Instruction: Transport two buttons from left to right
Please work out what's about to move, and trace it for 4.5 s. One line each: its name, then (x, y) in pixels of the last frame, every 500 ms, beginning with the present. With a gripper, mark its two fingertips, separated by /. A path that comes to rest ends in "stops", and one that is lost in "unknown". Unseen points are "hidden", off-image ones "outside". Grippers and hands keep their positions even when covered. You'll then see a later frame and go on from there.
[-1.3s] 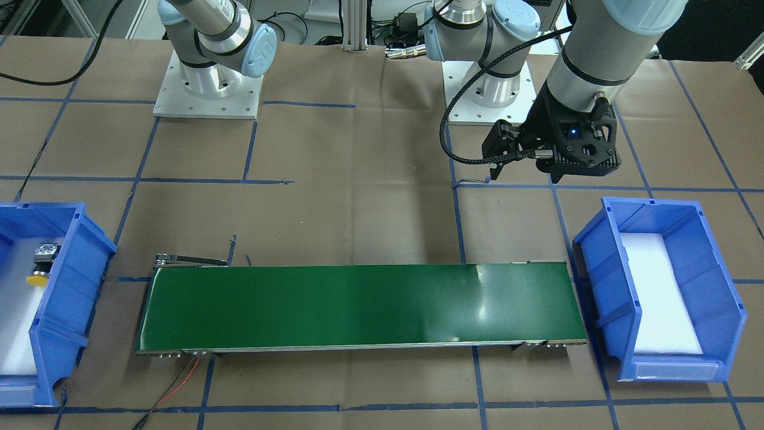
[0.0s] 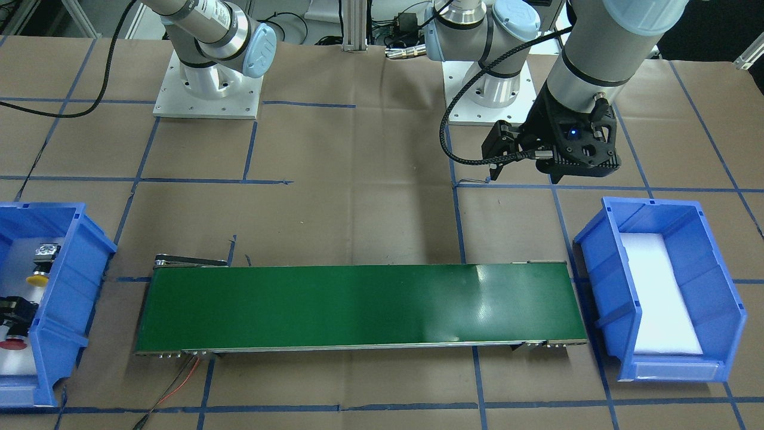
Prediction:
robot's right gripper: (32, 320)/(5, 319) (30, 320)/outside outside (57, 206)/outside (193, 185)/(132, 182) (220, 167)/(163, 163) (221, 158)/(163, 154) (218, 158)/(159, 155) (218, 162)/(159, 159) (220, 169)/(161, 166)

